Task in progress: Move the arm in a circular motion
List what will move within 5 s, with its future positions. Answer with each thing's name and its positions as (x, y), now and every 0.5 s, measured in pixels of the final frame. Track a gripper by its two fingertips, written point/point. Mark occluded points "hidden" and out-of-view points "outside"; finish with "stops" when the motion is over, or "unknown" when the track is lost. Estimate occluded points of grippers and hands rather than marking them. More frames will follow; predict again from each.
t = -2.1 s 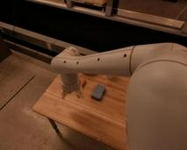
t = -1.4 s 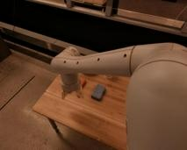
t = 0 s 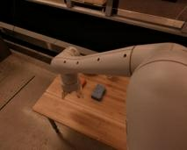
robot's right gripper: (65, 98)/(83, 96) (63, 93)/(81, 93) (72, 81)/(88, 85) (82, 79)/(98, 84) (83, 78)/(99, 83) (87, 66)/(103, 71) (74, 67)/(90, 69) (70, 79)/(88, 81) (85, 78)/(102, 83) (93, 65)/(108, 71) (73, 63)/(90, 65)

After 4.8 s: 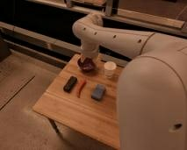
robot's right gripper: (81, 62)/(97, 66) (68, 71)/(85, 71) (79, 86)/(96, 84) (92, 72)/(109, 75) (80, 64)/(97, 67) (62, 74)/(80, 73) (66, 91)/(85, 88) (90, 78)/(107, 80) (87, 66)/(104, 68) (65, 71)/(82, 70) (70, 88)/(87, 85)

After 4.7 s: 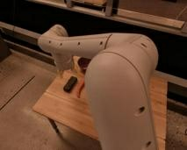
robot's right gripper: (64, 79)/(81, 76) (78, 89)/(95, 88) (93, 75)/(109, 78) (78, 69)/(95, 71) (73, 88)/(89, 85) (86, 85)/(103, 87) (83, 69)/(100, 71) (69, 81)/(87, 78) (79, 93)/(96, 92) (92, 77)/(109, 81) (79, 69)/(96, 71)

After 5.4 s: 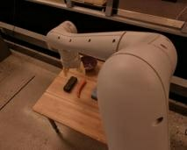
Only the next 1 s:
robot's right gripper: (67, 77)/(85, 75) (73, 88)/(90, 86) (83, 79)/(100, 80)

